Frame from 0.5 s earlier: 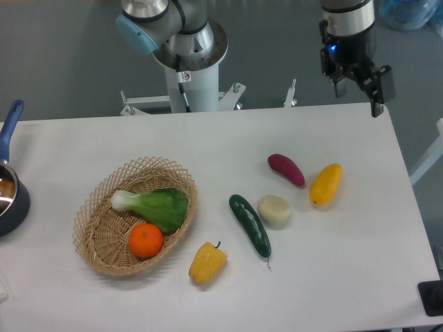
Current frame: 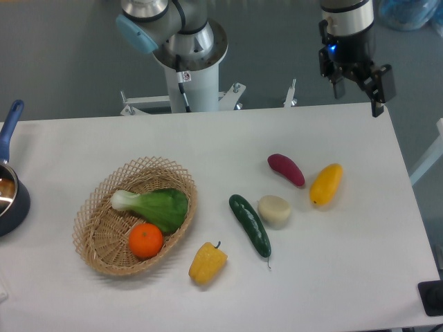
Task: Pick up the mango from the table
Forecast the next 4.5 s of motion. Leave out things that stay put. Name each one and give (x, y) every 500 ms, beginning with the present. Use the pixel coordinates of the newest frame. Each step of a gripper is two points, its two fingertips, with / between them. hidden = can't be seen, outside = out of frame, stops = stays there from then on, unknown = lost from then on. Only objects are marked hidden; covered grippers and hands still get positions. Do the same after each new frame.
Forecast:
yellow mango: (326, 185) (326, 185) (326, 185) (326, 185) (326, 185) (326, 185) (327, 185) (333, 185) (352, 186) (355, 194)
gripper: (377, 113)/(342, 96) (372, 123)/(332, 110) (366, 139)/(325, 127) (375, 151)/(337, 139) (369, 167)/(336, 152) (360, 174)/(327, 159) (347, 184)/(316, 168) (338, 180)/(329, 176) (367, 180)/(357, 176) (359, 194)/(346, 190)

